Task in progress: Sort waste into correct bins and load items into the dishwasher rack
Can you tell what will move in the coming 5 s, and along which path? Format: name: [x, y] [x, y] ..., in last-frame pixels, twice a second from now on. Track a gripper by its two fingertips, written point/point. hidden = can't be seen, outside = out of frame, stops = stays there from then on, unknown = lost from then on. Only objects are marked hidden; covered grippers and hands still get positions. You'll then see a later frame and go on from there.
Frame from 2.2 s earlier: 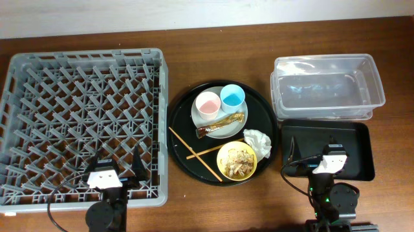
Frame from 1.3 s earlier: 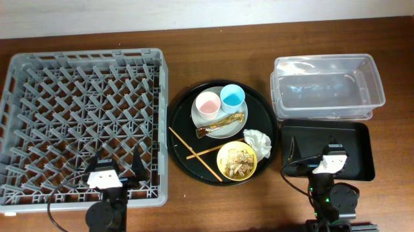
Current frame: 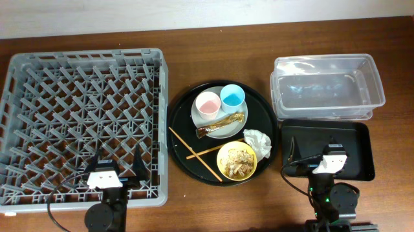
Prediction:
wooden chopstick: [195, 154] [195, 154] [195, 154] [195, 154] [195, 154] [195, 154] [195, 154] [194, 153] [173, 134] [147, 112] [154, 123]
robot's left gripper: [101, 150]/[136, 147] [94, 110]/[137, 116] [152, 138]/[166, 136] [184, 149]/[199, 148] [185, 147]/[200, 146] [192, 156]/[202, 153] [199, 159]/[206, 157] [201, 162]/[204, 161] [189, 129]/[189, 129] [145, 127]/[145, 127] [149, 127]/[155, 128]

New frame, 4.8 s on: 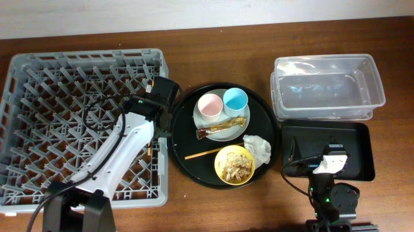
wooden chopstick: [150, 117] [157, 128] [158, 132] stops
crumpled white napkin: [258, 150] [258, 150] [258, 150] [258, 150] [258, 150] [258, 150] [258, 150] [258, 150] [288, 117] [317, 84] [317, 102]
robot's left gripper: [150, 128]/[150, 128] [133, 115]/[165, 117] [122, 107]/[159, 103] [70, 120]/[105, 102] stops
robot's right gripper: [295, 137]/[329, 137] [295, 137]/[329, 137] [295, 137]/[329, 137] [295, 137]/[329, 137] [295, 137]/[329, 137] [308, 137]/[347, 134] [279, 138]/[299, 136] [245, 143]/[266, 141] [260, 147]/[261, 147] [314, 71]/[322, 74] [391, 122]/[391, 122]

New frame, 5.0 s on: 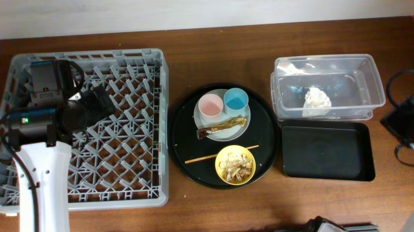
gold wrapper: [222, 128] [222, 128] [222, 128] [222, 128] [222, 128] [222, 128] [222, 128] [238, 134] [323, 92] [326, 85] [324, 84]
rectangular black bin: [327, 150] [327, 150] [327, 150] [327, 147] [327, 145] stops
robot's right gripper: [391, 122]/[391, 122] [347, 198]/[347, 198] [344, 186]/[344, 186] [342, 172]/[342, 174] [314, 129]/[326, 135] [207, 128]/[222, 136] [208, 127]/[218, 134] [234, 127]/[234, 127] [318, 80]/[323, 89] [296, 122]/[323, 125] [208, 178]/[224, 167]

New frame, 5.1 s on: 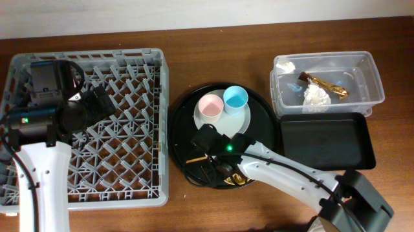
yellow bowl: [235, 165] [237, 164] [240, 164] [262, 154] [323, 123] [324, 130] [317, 122] [332, 123] [324, 123] [311, 131] [266, 133]
food scraps: [236, 167] hidden hidden hidden [325, 128] [330, 139] [320, 138] [324, 144] stops
robot's right gripper: [208, 178]/[223, 167] [216, 171]/[224, 166] [225, 173]/[225, 173] [243, 157]/[243, 157] [308, 115]/[308, 115] [323, 124]/[323, 124] [320, 116]/[320, 116] [343, 119]/[343, 119] [331, 117]/[331, 117] [327, 120]/[327, 120] [243, 135]/[244, 135]

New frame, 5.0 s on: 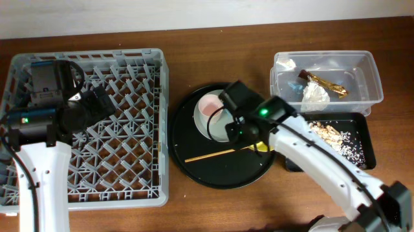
wooden chopstick: [222, 153] [222, 153] [222, 153] [218, 152] [195, 139] [165, 123] [157, 129] [151, 134] stops
yellow bowl: [262, 133] [247, 150] stops
robot's right gripper: [243, 136]/[243, 136] [224, 143]/[232, 133] [201, 165]/[201, 153] [202, 161]/[202, 160] [175, 128]/[175, 128] [156, 97]/[156, 97] [144, 109]/[159, 108] [257, 125]/[289, 120] [253, 121]/[289, 114] [198, 113]/[210, 104] [198, 118]/[199, 118]

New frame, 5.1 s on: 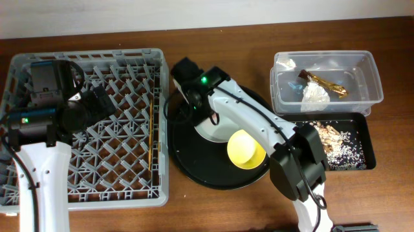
pink cup: [208, 109] [246, 94] [226, 102] [201, 113] [173, 117] [144, 120] [135, 123] [142, 128] [146, 130] stops
robot's left gripper: [70, 120]/[106, 103] [86, 118]/[119, 102] [186, 108]/[185, 127] [199, 113]/[195, 134] [189, 111]/[197, 121] [127, 127]/[147, 123] [127, 127]/[146, 122] [116, 115]/[150, 107] [107, 115]/[144, 107] stops
robot's right gripper: [197, 114]/[197, 114] [244, 96]/[244, 96] [218, 113]/[218, 113] [212, 119]/[212, 119] [217, 123]/[218, 101] [230, 119]/[245, 93] [230, 119]/[246, 92] [230, 119]/[246, 92] [223, 106]/[239, 77] [214, 95]/[224, 90] [215, 111]/[228, 104]

